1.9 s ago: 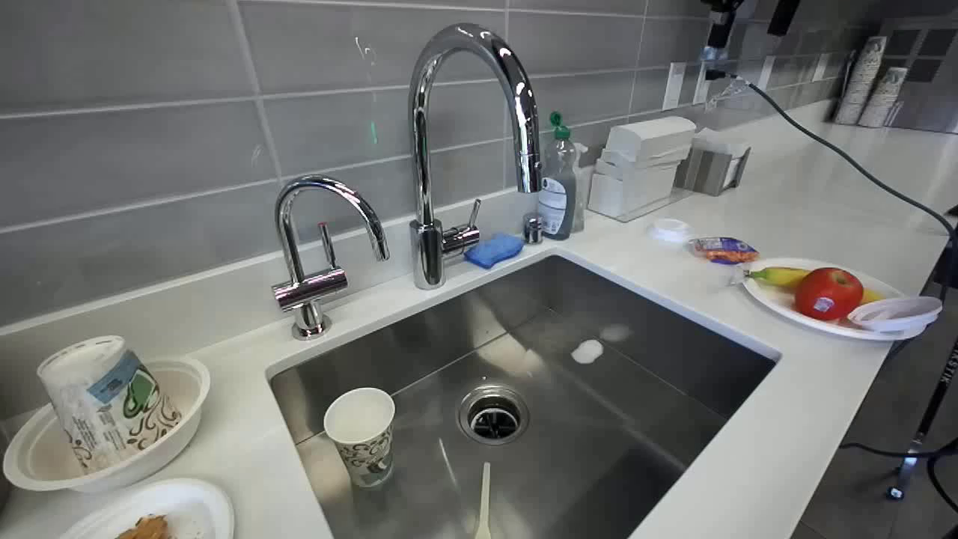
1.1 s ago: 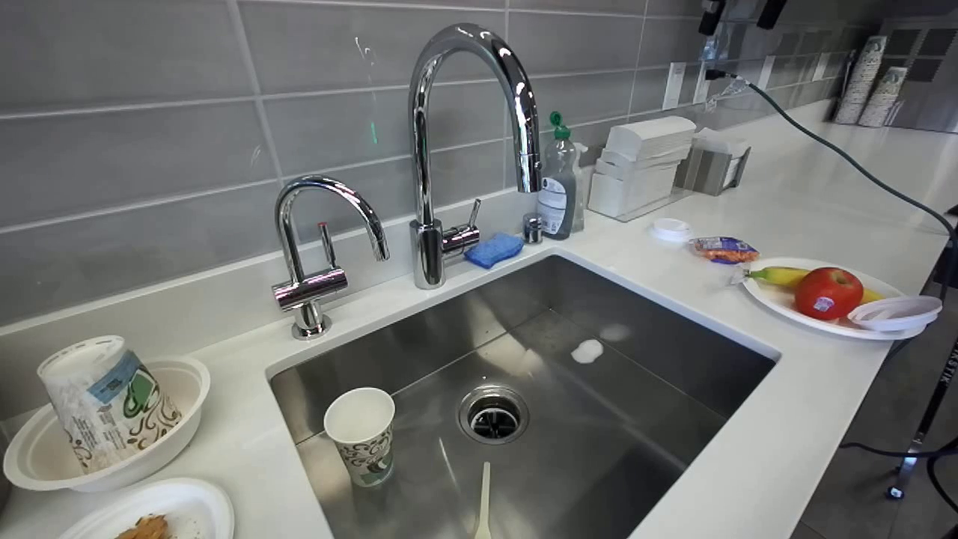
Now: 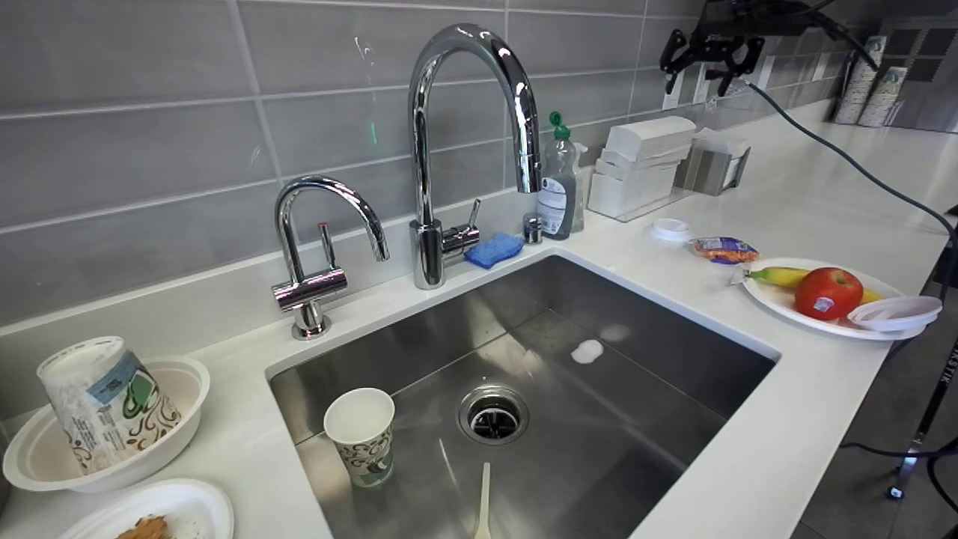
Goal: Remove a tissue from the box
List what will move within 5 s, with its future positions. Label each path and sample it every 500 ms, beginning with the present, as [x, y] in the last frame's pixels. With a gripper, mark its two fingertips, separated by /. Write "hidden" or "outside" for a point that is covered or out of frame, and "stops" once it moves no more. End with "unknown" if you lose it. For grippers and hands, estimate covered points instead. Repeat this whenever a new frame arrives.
gripper: [718, 93]/[670, 91] [683, 110]/[639, 104] [693, 109]/[649, 104] [696, 116]/[655, 109] [679, 123]/[648, 117] [670, 126]/[648, 121] [659, 124]/[652, 122] [660, 125]/[651, 123] [654, 124]/[653, 124] [652, 107]/[651, 107] [659, 84]/[659, 84]

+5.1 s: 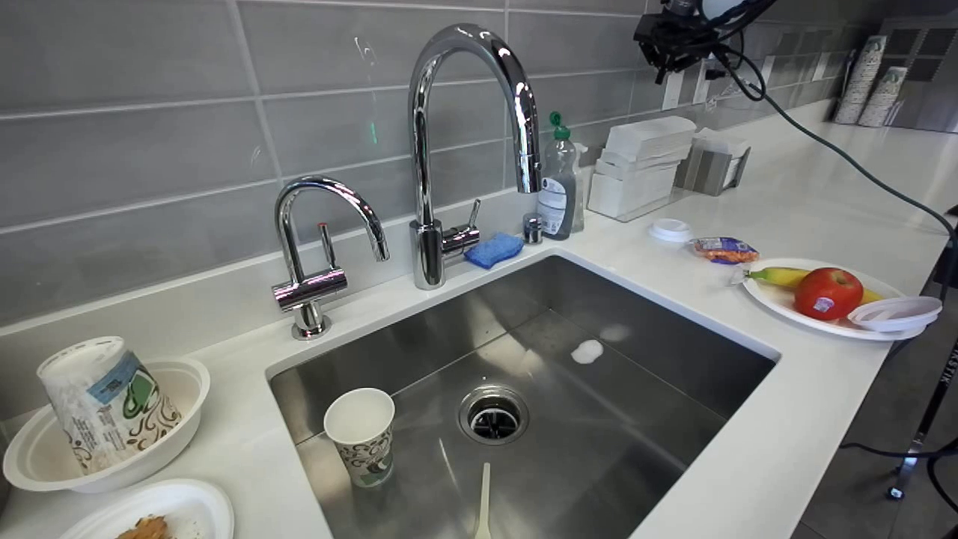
white tissue: [653, 129] [653, 129] [653, 129] [653, 129] [652, 129] [651, 128] [650, 127] [650, 127] [650, 124] [653, 106] [660, 82]
gripper: [660, 80]/[660, 80] [667, 97]/[660, 95] [682, 119]/[653, 110] [677, 126]/[643, 111] [668, 131]/[648, 121] [662, 127]/[649, 121] [660, 125]/[648, 119] [654, 122]/[654, 122] [652, 118]/[651, 118] [653, 89]/[653, 89] [656, 50]/[656, 50]

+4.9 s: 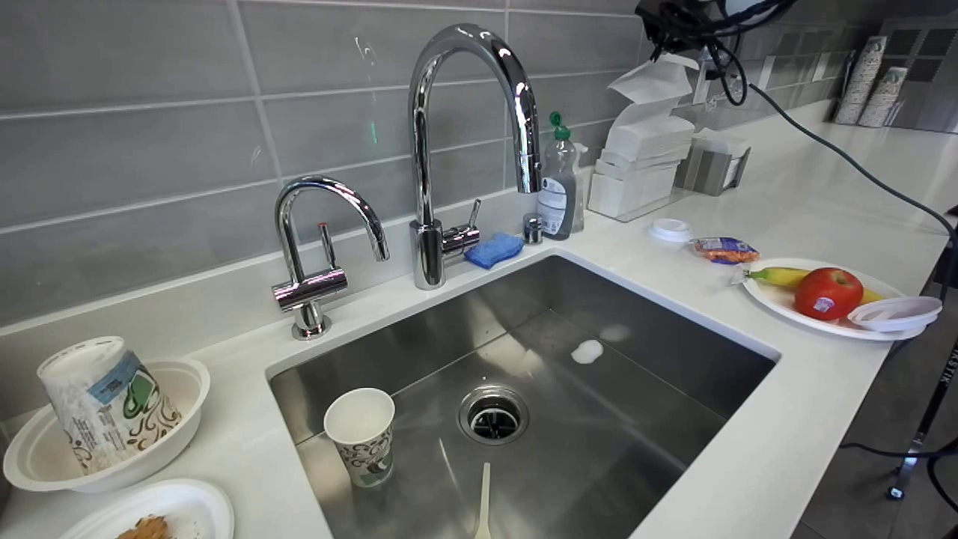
white tissue: [653, 85] [680, 72] [707, 59] [727, 43] [735, 18] [744, 22] [769, 85] [771, 153] [789, 195] [790, 228] [791, 259]
gripper: [654, 58]/[654, 58] [664, 39]/[663, 38] [709, 27]/[709, 27] [752, 11]/[751, 11] outside outside [775, 51]/[775, 51] [788, 116]/[787, 116] [803, 159]/[803, 159] [829, 188]/[828, 188] [864, 198]/[842, 201]

